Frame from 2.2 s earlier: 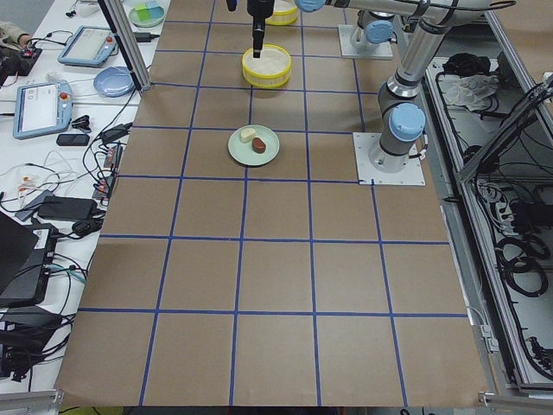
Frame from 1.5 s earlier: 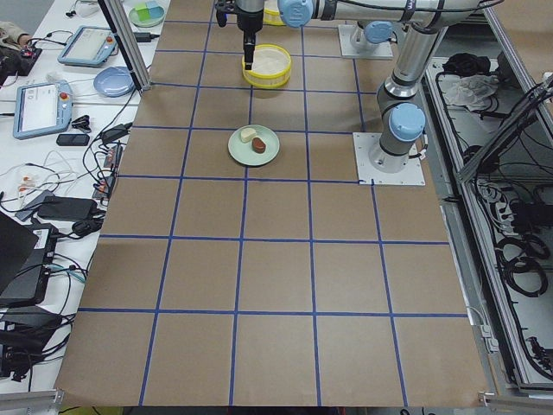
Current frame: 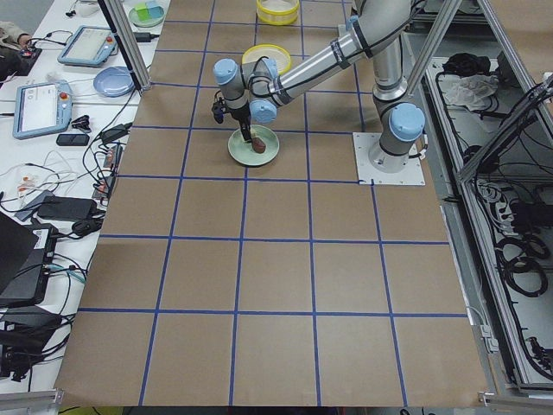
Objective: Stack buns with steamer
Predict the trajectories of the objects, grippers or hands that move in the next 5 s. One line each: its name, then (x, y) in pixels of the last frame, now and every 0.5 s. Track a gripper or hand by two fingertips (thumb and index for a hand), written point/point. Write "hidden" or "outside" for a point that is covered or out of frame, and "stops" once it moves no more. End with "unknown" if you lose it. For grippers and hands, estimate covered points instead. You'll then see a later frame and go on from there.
pale cream bun: (248, 135) (245, 128) (243, 122) (240, 115) (249, 92) (258, 68) (264, 56) (265, 60) (268, 65) (272, 68) hidden
yellow steamer tier: (277, 10) (277, 10) (277, 10) (277, 10) hidden hidden hidden (266, 1) (261, 3) hidden hidden
robot's left gripper: (251, 141)/(248, 125) (251, 140)/(248, 127) (249, 136)/(248, 132) (242, 116)/(241, 114) (250, 80)/(249, 79) (262, 57)/(261, 56) (265, 60)/(264, 56) (267, 63)/(264, 49) (262, 61)/(260, 46) (248, 69)/(247, 54) (247, 109)/(245, 92)
robot's right gripper: outside outside outside outside outside outside outside outside outside (264, 1)/outside (267, 17)/(267, 16)

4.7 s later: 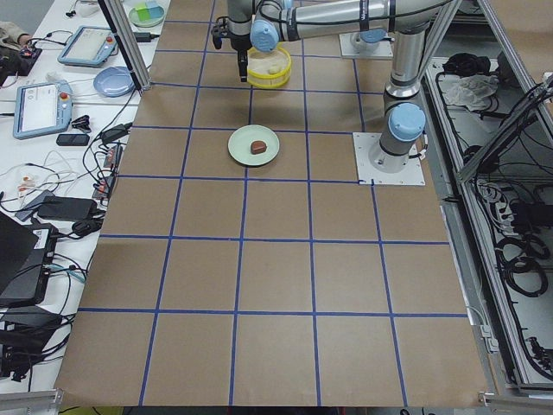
brown bun: (258, 147) (258, 147) (258, 147) (258, 147) (257, 146) (256, 144) (251, 128) (255, 97) (262, 65) (265, 56) (267, 47)
human hand: (29, 40)/(25, 46) (29, 40)/(25, 46) (29, 40)/(25, 46) (29, 40)/(25, 46) (29, 40)/(25, 46) (29, 40)/(25, 46) (29, 40)/(25, 46) (29, 40)/(25, 46) (29, 38)/(25, 44) (29, 31)/(27, 36) (29, 24)/(29, 28)
robot's left gripper: (244, 82)/(244, 66) (249, 123)/(247, 106) (252, 140)/(249, 123) (259, 149)/(255, 133) (259, 153)/(256, 139) (255, 147)/(254, 145) (247, 134)/(246, 132) (250, 101)/(250, 100) (262, 65)/(262, 64) (266, 45)/(266, 43) (267, 44)/(266, 42)
robot's right gripper: (265, 8)/(265, 7) (267, 23)/(267, 21) (266, 31)/(266, 30) (266, 34)/(266, 33) (268, 36)/(268, 34) (269, 37)/(269, 36) (269, 38)/(269, 36) (260, 31)/(261, 20) (255, 3)/outside outside outside

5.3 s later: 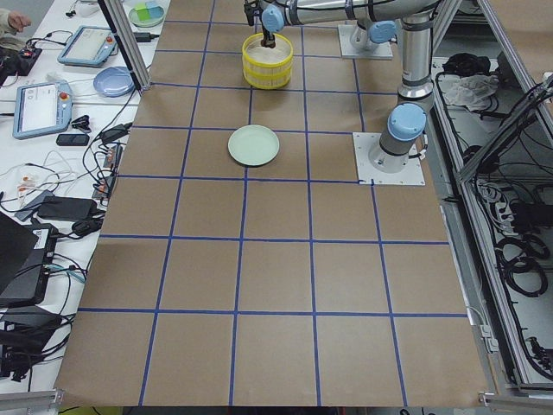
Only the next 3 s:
brown bun: (268, 42) (266, 50) (265, 56) (267, 58) (269, 60) stops
human hand: (29, 20)/(30, 24) (25, 8)/(25, 12) (23, 1)/(21, 4) outside outside outside outside
robot's left gripper: (267, 47)/(266, 44) (269, 51)/(265, 38) (263, 49)/(260, 34) (251, 49)/(249, 31) (246, 48)/(247, 30) (250, 46)/(250, 28) (251, 52)/(251, 34)

